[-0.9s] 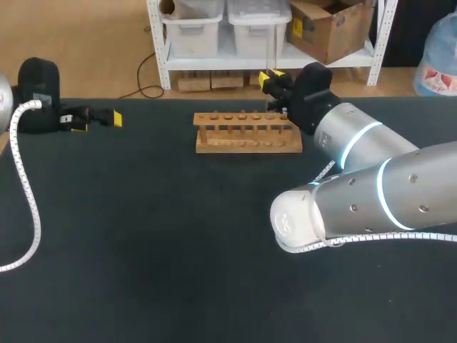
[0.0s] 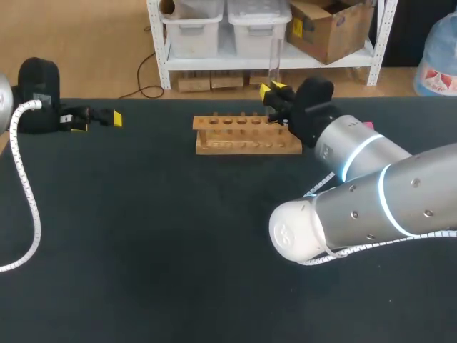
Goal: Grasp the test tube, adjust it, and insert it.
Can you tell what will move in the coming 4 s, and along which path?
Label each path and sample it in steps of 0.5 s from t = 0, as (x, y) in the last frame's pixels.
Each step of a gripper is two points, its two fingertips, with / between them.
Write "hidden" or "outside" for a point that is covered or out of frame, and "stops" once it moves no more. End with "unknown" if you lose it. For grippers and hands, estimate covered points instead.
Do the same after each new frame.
clear glass test tube: (273, 85) (273, 91) (272, 96) (272, 99) (272, 102) stops
robot's right gripper: (263, 86)/(270, 84) (262, 92)/(270, 91) (262, 96)/(269, 95) (261, 100)/(269, 99) (261, 104)/(268, 103) (260, 107)/(267, 105) (254, 109)/(269, 107) (245, 109)/(275, 102) (259, 103)/(288, 93)

